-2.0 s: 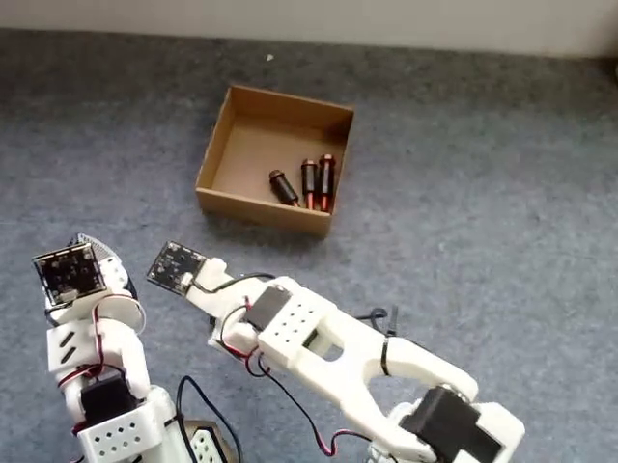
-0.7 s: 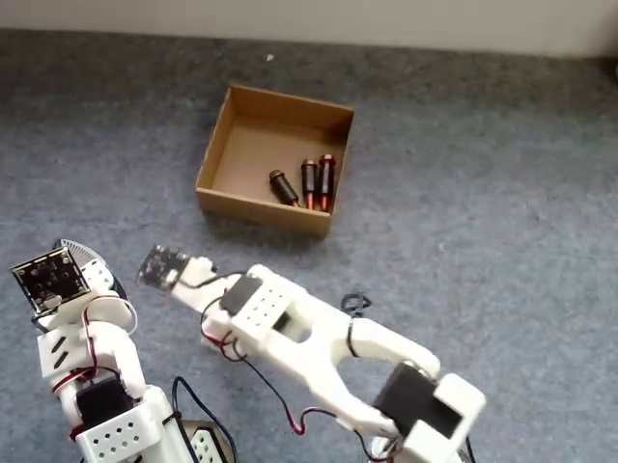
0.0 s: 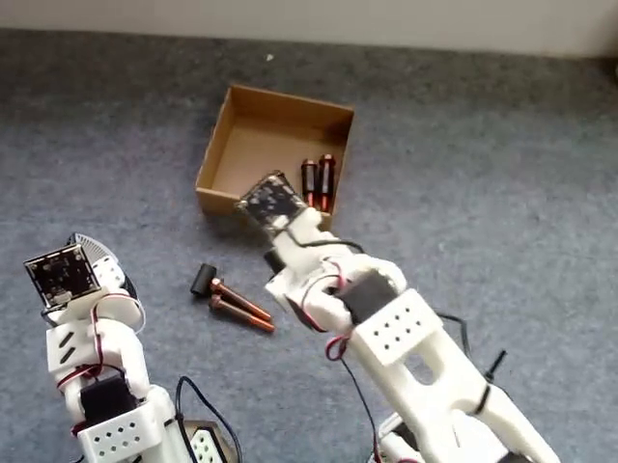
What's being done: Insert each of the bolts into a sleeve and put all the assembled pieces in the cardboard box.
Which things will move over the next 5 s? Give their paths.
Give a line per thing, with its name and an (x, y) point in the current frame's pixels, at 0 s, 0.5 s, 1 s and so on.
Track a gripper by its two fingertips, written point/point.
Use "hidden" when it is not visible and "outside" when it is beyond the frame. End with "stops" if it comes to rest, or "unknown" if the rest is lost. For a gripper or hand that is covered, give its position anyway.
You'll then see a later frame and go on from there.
black sleeve: hidden (332, 232) (351, 225) stops
copper bolt: (239, 299) (239, 299) (239, 299) (239, 299) (239, 299) (239, 299) (239, 299) (244, 295) (245, 294) (246, 293) (241, 286)
copper bolt: (240, 313) (240, 313) (240, 313) (240, 313) (240, 313) (240, 313) (240, 313) (243, 310) (243, 309) (234, 328) (234, 328)
left gripper: (71, 235)/(76, 233) (110, 232)/(116, 231) (150, 234)/(157, 235) (183, 241)/(191, 242) (202, 261)/(216, 263) (208, 269)/(229, 267) (215, 288)/(241, 277) (221, 298)/(247, 283) (222, 302)/(250, 284) (225, 304)/(248, 285) (231, 286)/(244, 277)
right gripper: (271, 251)/(288, 238) (323, 240)/(343, 231) (339, 233)/(362, 227) stops

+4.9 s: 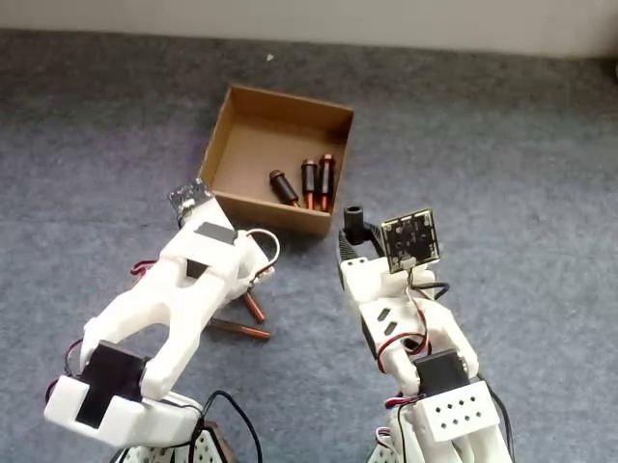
black sleeve: (354, 224) (354, 224) (352, 227) (351, 230) (313, 252) (283, 269) (283, 270) (284, 271) (287, 270) (295, 267) (306, 260)
copper bolt: (243, 293) (232, 256) (226, 230) (220, 205) (234, 207) (245, 211) (248, 227) (259, 235) (270, 246) (287, 258) (306, 258)
left gripper: (233, 294)/(246, 285) (224, 254)/(238, 246) (217, 226)/(232, 218) (210, 199)/(226, 191) (222, 201)/(239, 194) (233, 206)/(251, 199) (237, 218)/(253, 212) (246, 226)/(263, 222) (258, 238)/(276, 235) (270, 254)/(303, 257) (271, 258)/(323, 266)
right gripper: (343, 231)/(365, 226) (343, 231)/(365, 226) (340, 234)/(364, 227) (338, 237)/(363, 229) (302, 259)/(324, 246) (273, 277)/(294, 260) (273, 278)/(294, 260) (274, 280)/(294, 260) (277, 280)/(297, 260) (285, 275)/(306, 255) (295, 267)/(318, 249)

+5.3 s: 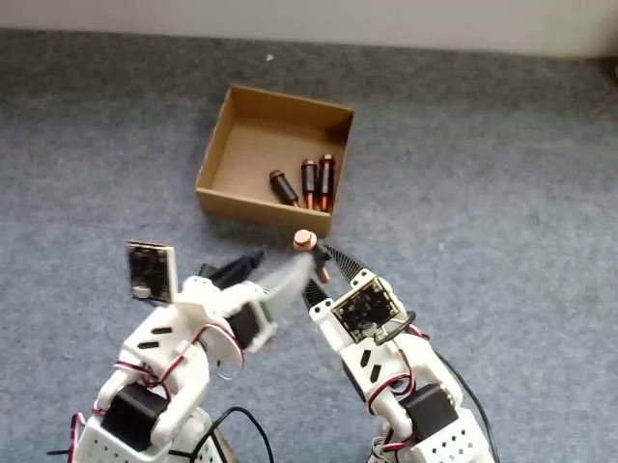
black sleeve: (313, 256) (313, 256) (337, 239) (337, 205) (315, 172) (297, 162) hidden hidden hidden hidden (315, 172)
copper bolt: (313, 254) (313, 254) (337, 236) (335, 202) (315, 173) (298, 168) hidden hidden hidden hidden (317, 178)
left gripper: (263, 253)/(311, 256) (171, 240)/(178, 240) (167, 275)/(175, 276) (163, 293)/(171, 294) (163, 293)/(171, 294) (161, 292)/(169, 293) (157, 290)/(165, 291) (152, 288)/(160, 289) (139, 285)/(147, 286) (120, 281)/(127, 281) (108, 279)/(116, 279)
right gripper: (300, 262)/(324, 246) (300, 262)/(324, 246) (323, 244)/(350, 230) (322, 214)/(351, 199) (303, 182)/(329, 168) (292, 173)/(313, 161) (298, 173)/(322, 163) (305, 173)/(331, 166) (276, 199)/(305, 192) (224, 242)/(258, 235) (194, 269)/(229, 262)

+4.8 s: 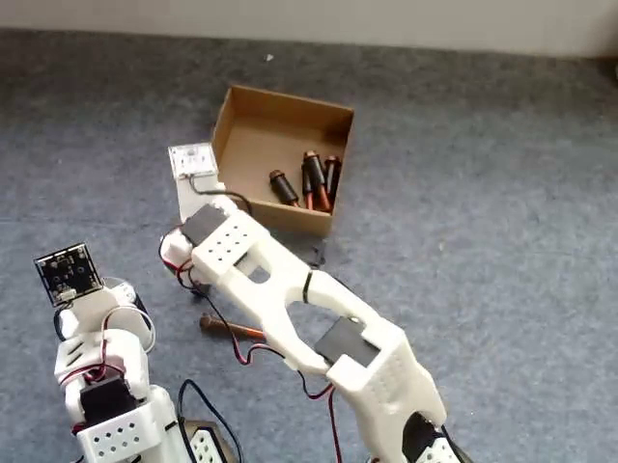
black sleeve: (204, 280) (204, 280) hidden hidden (214, 258) hidden hidden hidden hidden hidden hidden
left gripper: (108, 279)/(116, 279) (108, 279)/(116, 279) (108, 279)/(116, 279) (108, 279)/(116, 279) (110, 276)/(118, 276) (115, 274)/(122, 274) (130, 270)/(138, 270) (163, 262)/(170, 263) (187, 262)/(198, 263) (204, 283)/(233, 284) (217, 313)/(264, 308)
right gripper: (193, 267)/(229, 260) (194, 271)/(230, 264) (194, 279)/(219, 278) (197, 271)/(221, 273) (208, 248)/(232, 251) (250, 223)/(273, 225) (317, 222)/(340, 225) (370, 208)/(392, 214) (384, 197)/(406, 204) stops

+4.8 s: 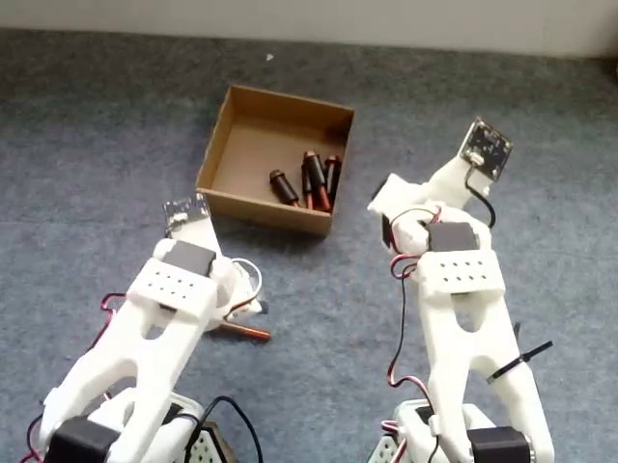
black sleeve: hidden hidden hidden hidden hidden hidden hidden (370, 212) (357, 215) (327, 233) (301, 247)
copper bolt: (234, 328) (232, 322) (231, 316) (218, 320) (210, 316) (204, 298) (200, 283) (212, 259) (224, 233) (229, 220) (236, 217)
left gripper: (218, 309)/(266, 309) (214, 319)/(262, 307) (210, 329)/(258, 306) (207, 315)/(221, 306) (198, 310)/(212, 303) (193, 286)/(209, 279) (189, 266)/(206, 259) (195, 246)/(213, 237) (205, 223)/(223, 214) (210, 210)/(227, 202) (215, 208)/(236, 200)
right gripper: (384, 197)/(406, 204) (384, 197)/(406, 204) (384, 197)/(406, 204) (384, 197)/(406, 204) (384, 197)/(406, 204) (382, 197)/(404, 204) (380, 197)/(403, 205) (362, 204)/(386, 211) (342, 210)/(367, 215) (313, 229)/(339, 227) (288, 244)/(313, 237)

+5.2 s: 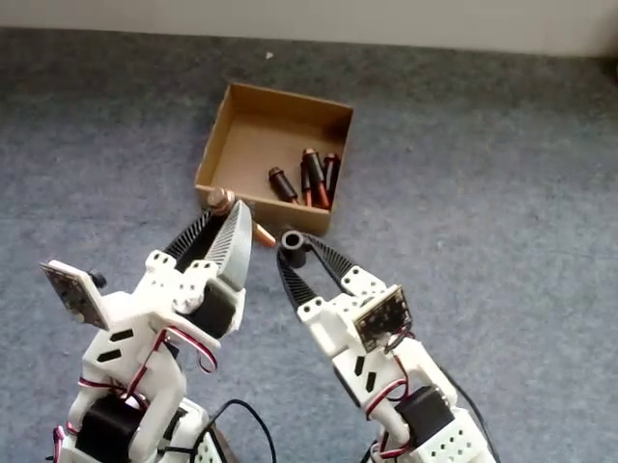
black sleeve: (294, 249) (290, 253) (290, 253) (290, 253) (289, 255) (286, 258) stops
copper bolt: (240, 216) (255, 224) (254, 221) (255, 219) (267, 227) (278, 247) (277, 257) (280, 258) stops
left gripper: (218, 207)/(241, 200) (234, 214)/(258, 207) (233, 210)/(256, 203) (235, 208)/(257, 201) (249, 217)/(272, 212) (262, 235)/(286, 235) (263, 247)/(291, 251) (267, 253)/(304, 264) (266, 264)/(296, 275) (243, 258)/(275, 268) (201, 253)/(225, 257)
right gripper: (280, 247)/(305, 237) (275, 257)/(299, 240) (276, 257)/(299, 240) (276, 257)/(299, 240) (275, 261)/(298, 241) (273, 264)/(294, 243) (270, 267)/(291, 248) (270, 266)/(293, 246) stops

